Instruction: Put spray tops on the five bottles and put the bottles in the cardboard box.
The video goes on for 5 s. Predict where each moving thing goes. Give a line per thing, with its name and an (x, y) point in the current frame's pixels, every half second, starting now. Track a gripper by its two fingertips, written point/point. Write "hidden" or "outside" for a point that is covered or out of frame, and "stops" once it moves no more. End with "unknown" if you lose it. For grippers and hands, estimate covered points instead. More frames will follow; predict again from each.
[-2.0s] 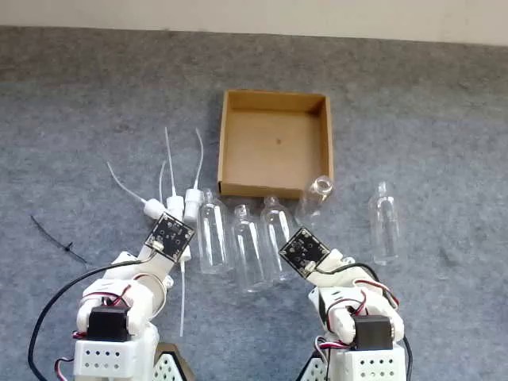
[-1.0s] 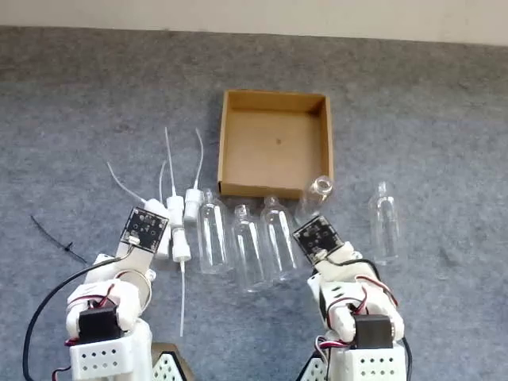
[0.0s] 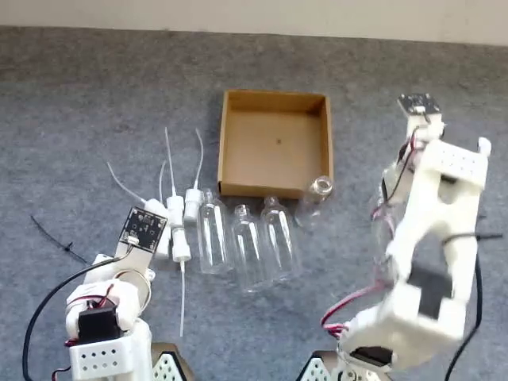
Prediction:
clear plastic bottle: (384, 225) (384, 225) (387, 227) (392, 226) (396, 224) (399, 223) (403, 221) hidden hidden hidden hidden
left gripper: (133, 260)/(141, 264) (133, 260)/(141, 264) (133, 260)/(141, 264) (133, 260)/(141, 264) (133, 260)/(141, 264) (123, 255)/(138, 261) (110, 247)/(135, 259) (103, 225)/(129, 241) (99, 199)/(122, 219) (125, 199)/(145, 223) (144, 196)/(155, 217)
right gripper: (383, 205)/(413, 208) (373, 214)/(413, 219) (374, 217)/(412, 221) (379, 215)/(413, 220) (384, 213)/(414, 219) (387, 210)/(416, 215) (389, 206)/(419, 212) (388, 208)/(418, 212) (386, 211)/(416, 212) stops

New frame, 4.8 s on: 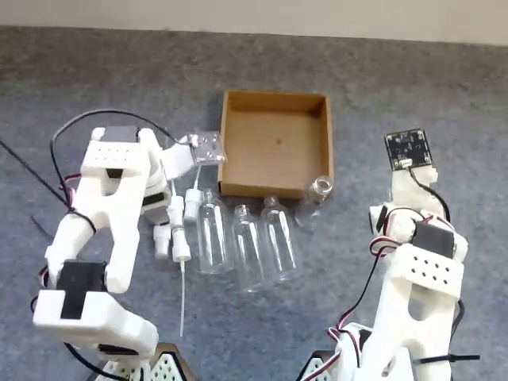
white spray top with tube: (143, 199) (133, 190) hidden hidden hidden hidden hidden (292, 38) stops
left gripper: (143, 198)/(161, 223) (146, 191)/(146, 208) (131, 176)/(134, 192) (121, 162)/(126, 176) (111, 148)/(119, 161) (102, 133)/(111, 145) (180, 79)/(201, 90) (258, 25)/(291, 35) (290, 3)/(329, 14) (293, 4)/(331, 15) (295, 4)/(334, 16)
right gripper: (385, 214)/(416, 214) (385, 214)/(416, 214) (385, 214)/(416, 214) (383, 207)/(415, 207) (381, 201)/(413, 200) (379, 194)/(412, 192) (327, 184)/(362, 172) (275, 174)/(311, 152) (254, 172)/(291, 145) stops

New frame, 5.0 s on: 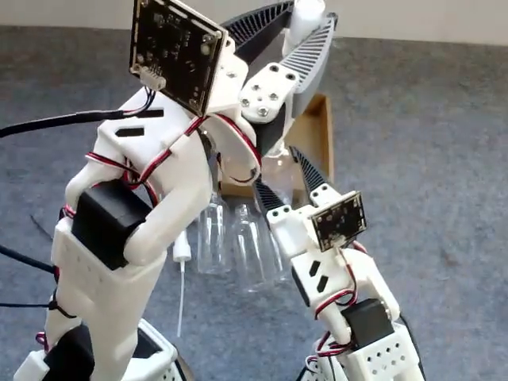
clear plastic bottle: (278, 179) (278, 179) (278, 179) (278, 179) (278, 179) (277, 181) (276, 181) (271, 168) (267, 156) (218, 142) (213, 147)
white spray top with tube: (294, 41) (294, 69) (295, 96) (284, 123) (273, 140) (273, 146) (272, 149) (267, 133) (262, 117) (213, 106) (210, 115)
left gripper: (295, 4)/(334, 16) (293, 35)/(329, 44) (291, 65)/(324, 71) (272, 91)/(306, 100) (244, 90)/(282, 103) (232, 79)/(266, 91) (229, 108)/(255, 114) (192, 142)/(216, 149) (155, 176)/(176, 184) (183, 187)/(208, 194) (193, 181)/(218, 190)
right gripper: (256, 175)/(291, 148) (256, 175)/(292, 148) (256, 176)/(292, 149) (255, 175)/(291, 148) (254, 171)/(291, 148) (253, 167)/(291, 149) (253, 167)/(290, 149) (247, 157)/(285, 138) (241, 148)/(280, 128) (198, 136)/(233, 119) (195, 142)/(229, 126)

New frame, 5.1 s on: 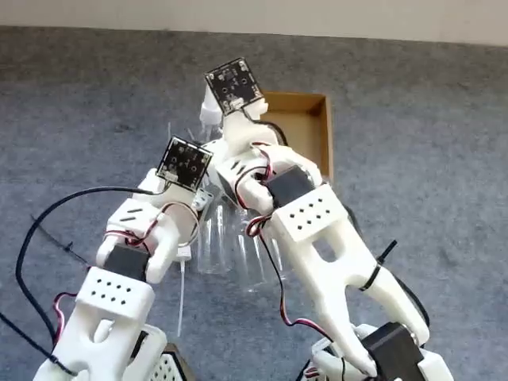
clear plastic bottle: (214, 149) (240, 104) (241, 87) (249, 98) stops
white spray top with tube: (212, 117) (237, 82) (241, 64) (248, 75) stops
left gripper: (194, 179)/(219, 188) (156, 171)/(181, 179) (146, 170)/(171, 175) stops
right gripper: (197, 144)/(230, 129) (220, 95)/(255, 83) (224, 75)/(259, 67) (232, 87)/(264, 79) (232, 85)/(268, 77) (235, 84)/(277, 76) (236, 76)/(278, 68) (236, 58)/(281, 51) (260, 108)/(307, 98) (283, 159)/(332, 146) (297, 192)/(346, 178)

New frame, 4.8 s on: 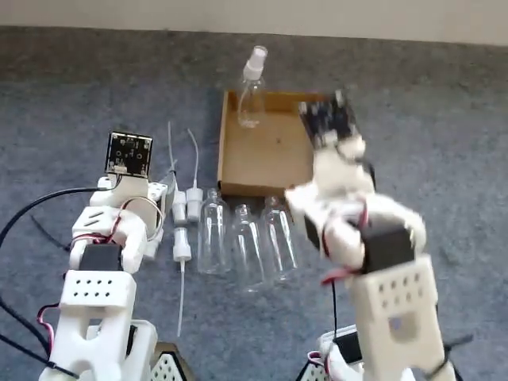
clear plastic bottle: hidden hidden hidden (311, 202) (314, 207) (306, 220) (306, 220) (305, 221) (310, 223) hidden (425, 216)
right gripper: (297, 189)/(348, 175) (297, 196)/(343, 183) (297, 202)/(338, 192) (297, 209)/(333, 200) (352, 188)/(388, 187) (334, 200)/(370, 194) (298, 218)/(333, 205) (287, 230)/(321, 214) (295, 228)/(325, 216) (384, 207)/(413, 209) (408, 211)/(437, 218)

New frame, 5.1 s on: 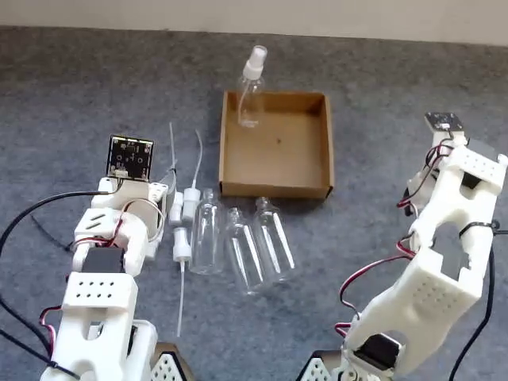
clear plastic bottle: (425, 216) (425, 213) (425, 211) (426, 209) (431, 204) (413, 217) (389, 234) stops
white spray top with tube: (157, 221) (157, 221) (157, 221) (157, 221) (157, 221) (159, 222) (160, 223) (131, 205) (102, 187) (101, 183) (104, 183)
left gripper: (147, 172)/(172, 178) (148, 172)/(173, 178) (148, 172)/(174, 178) (148, 172)/(174, 178) (148, 172)/(174, 178) (148, 198)/(170, 203) (148, 230)/(164, 235) (122, 215)/(138, 219) (95, 200)/(111, 203) (97, 193)/(121, 186) (88, 191)/(129, 186)
right gripper: (409, 214)/(438, 221) (404, 216)/(437, 221) (399, 219)/(435, 221) (397, 218)/(434, 213) (413, 174)/(446, 181) (396, 191)/(429, 193) (368, 227)/(403, 218) stops

